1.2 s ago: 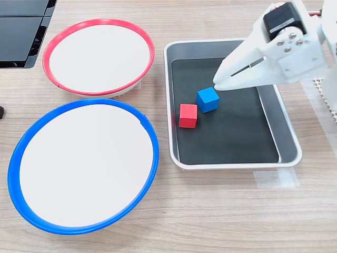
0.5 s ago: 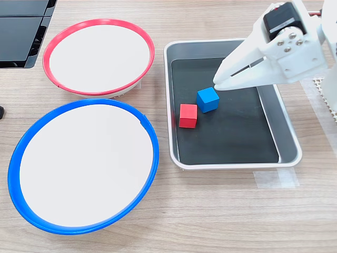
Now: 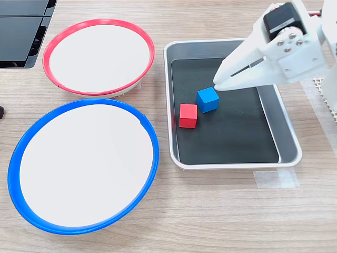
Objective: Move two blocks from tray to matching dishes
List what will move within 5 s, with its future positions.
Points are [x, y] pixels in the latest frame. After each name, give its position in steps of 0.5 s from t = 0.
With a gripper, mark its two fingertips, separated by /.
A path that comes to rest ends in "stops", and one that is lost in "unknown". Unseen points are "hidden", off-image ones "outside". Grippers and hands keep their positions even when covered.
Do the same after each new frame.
blue cube: [208, 100] [208, 100] [208, 100] [168, 122] [118, 149] [89, 166] [83, 170] stops
red cube: [188, 116] [188, 116] [188, 116] [188, 116] [188, 116] [188, 116] [188, 116] [192, 113] [199, 109] [140, 36] [95, 66]
white robot gripper: [214, 82]/[215, 88] [206, 89]/[216, 88] [198, 97]/[217, 88] [155, 121]/[179, 110] [103, 149]/[130, 138] [122, 126]/[139, 117] [169, 110]/[178, 95] [187, 116]/[195, 97] [193, 119]/[200, 102] [124, 37]/[149, 24] [92, 47]/[128, 41]

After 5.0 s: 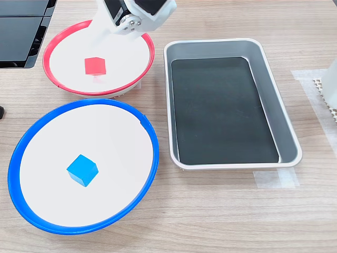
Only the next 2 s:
white robot gripper: [92, 47]/[128, 41] [157, 61]/[174, 62] [210, 73]/[211, 79] [213, 78]/[214, 83] [213, 78]/[215, 84]

